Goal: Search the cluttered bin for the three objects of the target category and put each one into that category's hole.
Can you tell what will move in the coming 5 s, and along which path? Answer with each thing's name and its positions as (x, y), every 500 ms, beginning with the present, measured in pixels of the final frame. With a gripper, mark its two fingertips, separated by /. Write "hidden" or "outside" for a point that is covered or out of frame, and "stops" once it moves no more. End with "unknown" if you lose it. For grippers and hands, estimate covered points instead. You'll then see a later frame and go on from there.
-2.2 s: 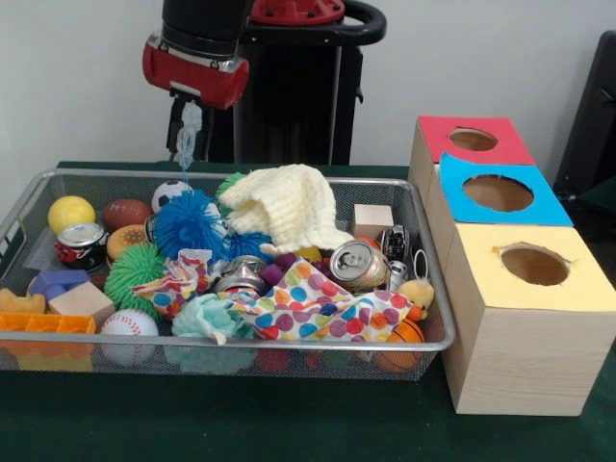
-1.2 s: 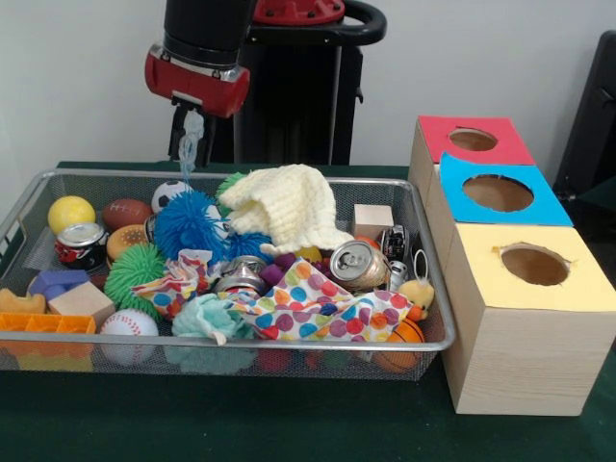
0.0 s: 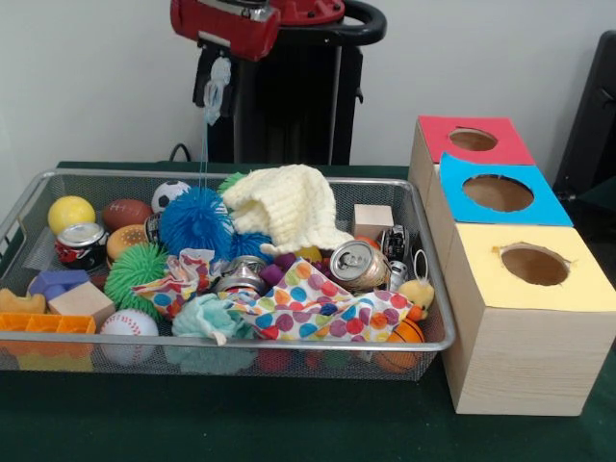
crushed clear plastic bottle: (217, 90) (218, 54) (217, 41) (216, 32) (221, 40) (234, 44) (228, 68) (215, 114) (216, 142) (240, 153) (262, 159)
blue spiky rubber ball: (196, 224) (201, 214) (208, 200) (213, 189) (213, 194) (222, 199) (222, 212) (208, 234) (204, 240) (207, 240) (211, 238)
gripper: (212, 112)/(200, 107) (214, 68)/(202, 63) (212, 49)/(200, 45) (212, 50)/(200, 45) (211, 67)/(199, 63) (236, 58)/(224, 53) (226, 84)/(213, 79) (208, 139)/(195, 135) (209, 164)/(198, 160) (232, 174)/(221, 170) (261, 181)/(250, 177)

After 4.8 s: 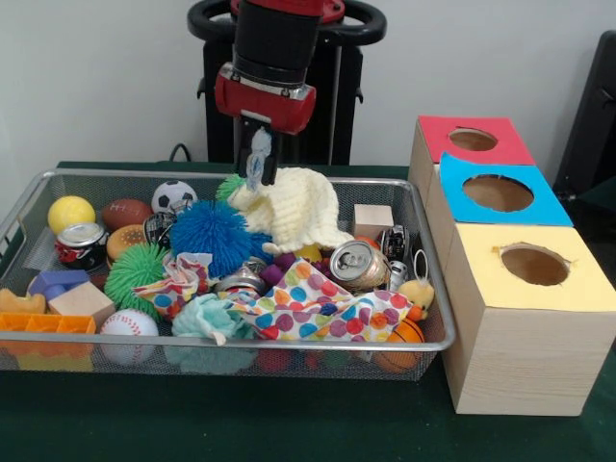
crushed clear plastic bottle: (258, 159) (268, 161) (271, 173) (273, 187) (276, 189) (275, 189) (267, 194) (257, 199) (255, 199) (256, 201) (253, 207)
blue spiky rubber ball: (210, 239) (212, 237) (207, 242) (198, 249) stops
gripper: (254, 179)/(243, 176) (265, 180)/(254, 176) (278, 187)/(247, 177) (287, 188)/(255, 178) (294, 189)/(263, 179) (291, 190)/(260, 180) (275, 201)/(246, 190) (266, 209)/(237, 198) (261, 209)/(233, 196) (264, 216)/(235, 204) (259, 227)/(230, 214)

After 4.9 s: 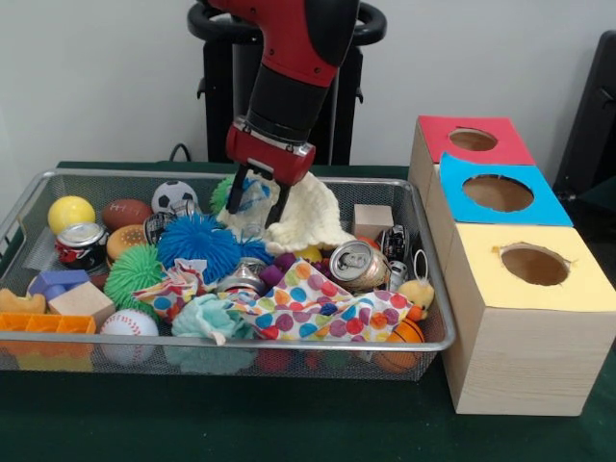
crushed clear plastic bottle: (253, 206) (252, 209) (251, 206) (250, 203) (254, 181) (278, 149) (319, 123) (349, 112) (376, 108) (419, 108) (463, 120)
gripper: (260, 224)/(232, 212) (259, 227)/(231, 215) (255, 224)/(238, 216) (255, 224)/(238, 216) (257, 205)/(239, 197) (280, 172)/(262, 165) (323, 144)/(305, 138) (359, 133)/(340, 126) (385, 128)/(363, 121) (426, 125)/(403, 118) (480, 137)/(457, 130)

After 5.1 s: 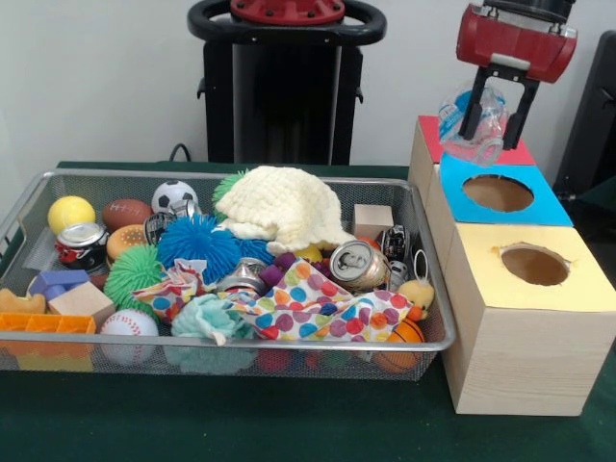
crushed clear plastic bottle: (474, 124) (476, 132) (481, 139) (487, 159) (489, 179) (493, 188) (497, 189) (497, 187) (502, 185) (518, 184) (518, 185)
gripper: (491, 144)/(467, 138) (493, 150)/(470, 144) (499, 158)/(475, 151) (499, 180)/(477, 173) (506, 204)/(483, 198) (510, 209)/(487, 203) (513, 209)/(490, 203) (512, 206)/(489, 200) (523, 204)/(500, 198) (539, 198)/(517, 192) (543, 198)/(507, 189)

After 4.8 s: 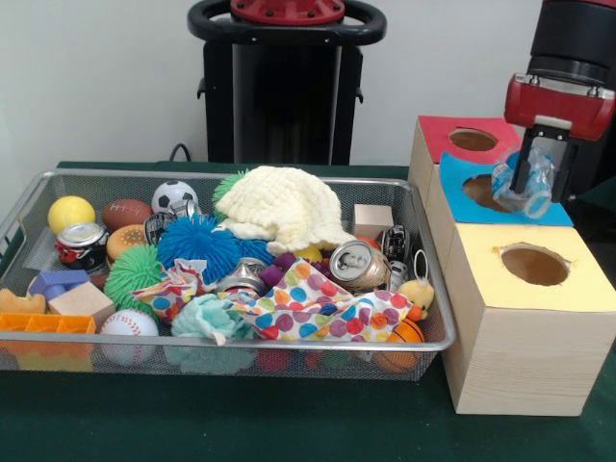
crushed clear plastic bottle: (523, 182) (511, 189) (500, 190) stops
gripper: (539, 196)/(517, 191) (527, 199)/(491, 189) (502, 208)/(465, 198) (497, 211)/(460, 201) (509, 201)/(472, 192) (526, 185)/(486, 177) (508, 175)/(503, 174) (502, 169)/(502, 169) (467, 172)/(467, 172) (451, 173)/(451, 173) (458, 172)/(458, 172)

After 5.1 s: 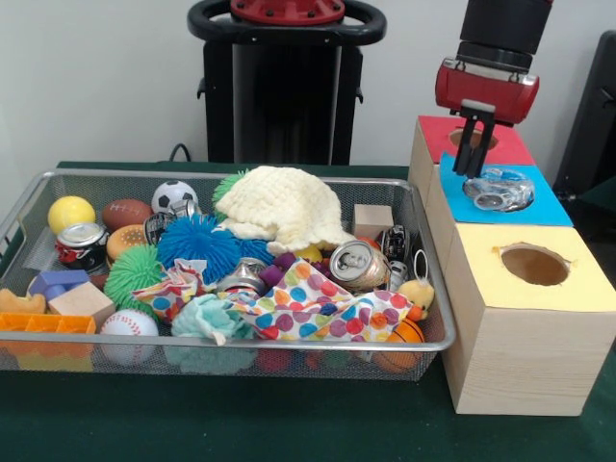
gripper: (458, 172)/(458, 172) (463, 169)/(463, 169) (464, 168)/(464, 168) (465, 168)/(465, 168) (466, 169)/(466, 169) (466, 170)/(466, 170) (467, 170)/(467, 170) (472, 173)/(472, 173) (472, 181)/(472, 181) (474, 185)/(474, 185) (479, 189)/(479, 189)

